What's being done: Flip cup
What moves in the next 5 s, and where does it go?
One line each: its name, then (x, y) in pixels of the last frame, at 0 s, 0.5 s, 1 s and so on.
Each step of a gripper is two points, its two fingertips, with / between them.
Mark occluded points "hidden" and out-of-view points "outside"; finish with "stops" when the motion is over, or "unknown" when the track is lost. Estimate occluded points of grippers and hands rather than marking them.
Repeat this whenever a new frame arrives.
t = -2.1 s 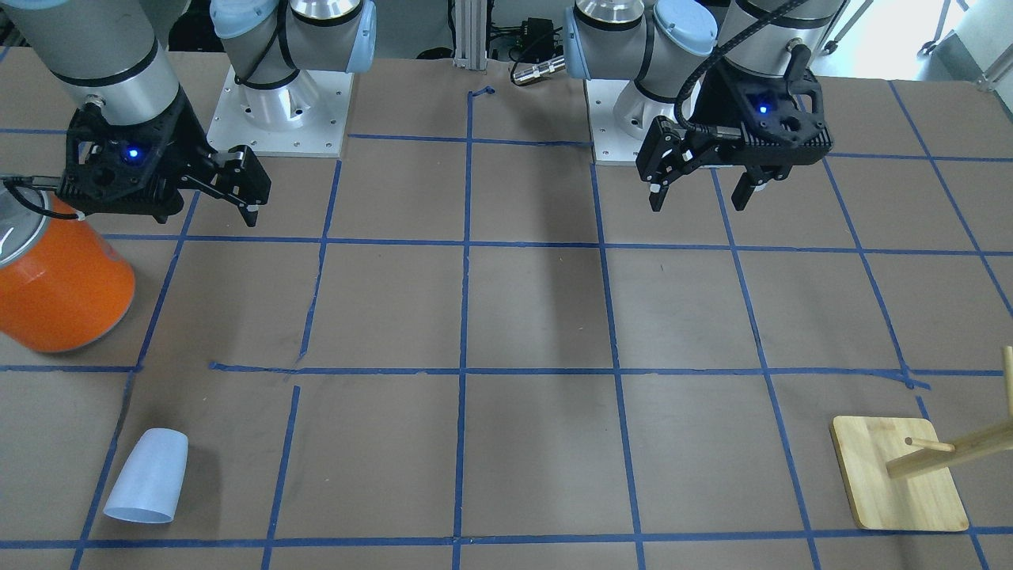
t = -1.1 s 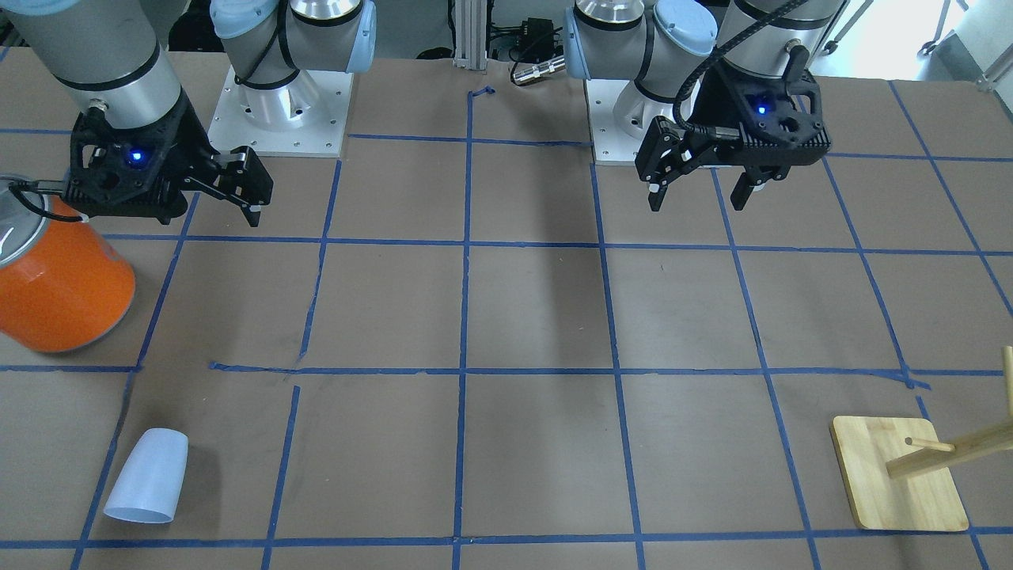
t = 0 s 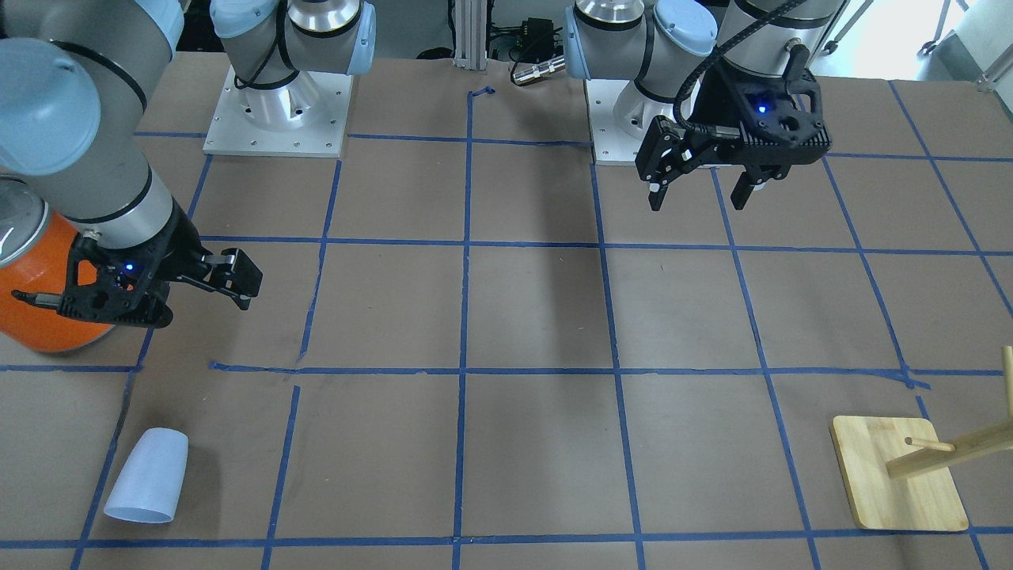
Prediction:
light blue cup: (147, 477) (147, 477) (147, 477) (147, 477) (147, 477) (147, 479) (146, 485) (229, 475) (357, 457) (454, 437) (513, 415)
robot's right gripper: (244, 303)/(169, 297) (229, 348)/(152, 340) (220, 387)/(148, 370) (195, 445)/(122, 440) (192, 463)/(122, 460) (197, 469)/(129, 467) (190, 478)/(132, 476) (204, 488)/(143, 489) (370, 449)/(311, 467) (477, 404)/(443, 440) (525, 406)/(525, 446)

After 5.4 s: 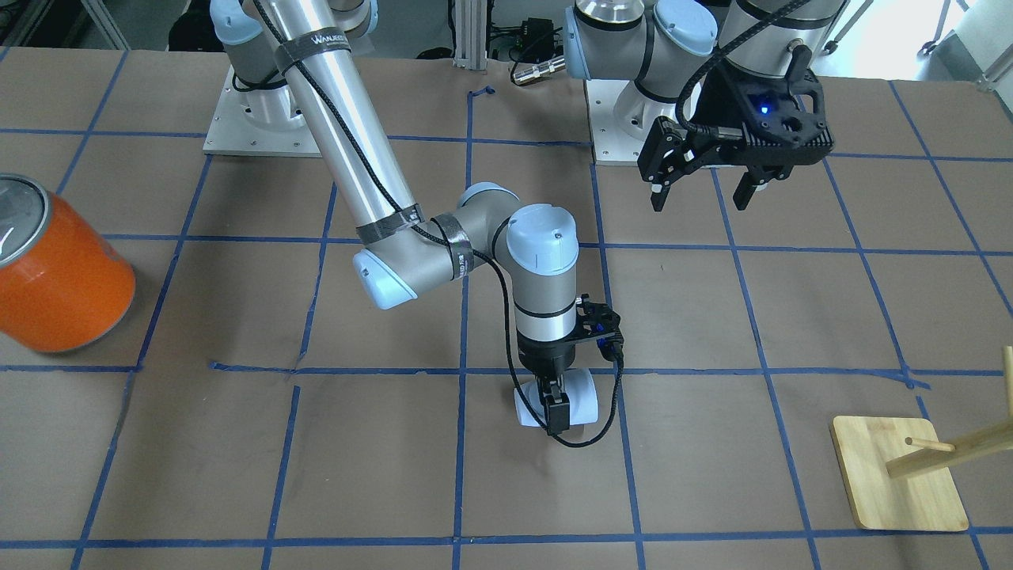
light blue cup: (557, 399) (557, 398) (557, 401) (557, 402) (557, 402) (557, 402) (557, 403) (556, 405) (556, 408) (591, 421) (640, 439)
robot's left gripper: (733, 207)/(658, 208) (734, 206)/(658, 208) (739, 203)/(664, 206) (741, 203)/(666, 205) (741, 213)/(667, 213) (708, 271)/(641, 266) (656, 355)/(602, 346) (609, 382)/(565, 378) (573, 385)/(538, 383) (551, 390)/(543, 390) (575, 427)/(571, 428)
robot's right gripper: (544, 394)/(553, 431) (544, 392)/(556, 428) (542, 387)/(556, 429) (522, 379)/(532, 428) (469, 373)/(447, 427) (349, 356)/(290, 406) (302, 296)/(219, 320) (290, 251)/(202, 257) (280, 247)/(192, 251) (250, 252)/(162, 250) (243, 253)/(154, 249)

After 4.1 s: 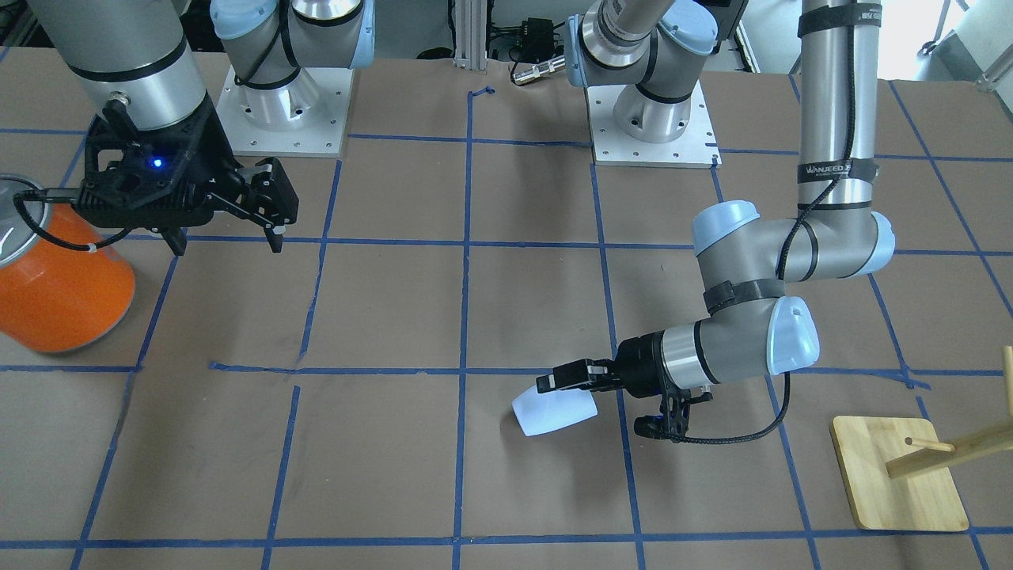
light blue cup: (556, 409) (605, 426) (654, 444) (703, 462) (717, 460) (727, 459) stops
robot's left gripper: (566, 387)/(536, 385) (551, 396)/(548, 396) (593, 438)/(590, 439) (682, 446)/(677, 445) (704, 450)/(699, 449) (708, 444)/(703, 443) (728, 443)/(695, 436) (758, 415)/(684, 399) (751, 306)/(669, 292) (725, 241)/(644, 236) (713, 220)/(633, 226)
robot's right gripper: (274, 248)/(186, 250) (246, 253)/(158, 250) (243, 252)/(154, 249) (243, 251)/(155, 248) (242, 250)/(154, 247) (241, 250)/(153, 247) (241, 251)/(152, 247) (241, 250)/(152, 247) (241, 250)/(152, 247) (241, 249)/(153, 246) (247, 231)/(160, 228)

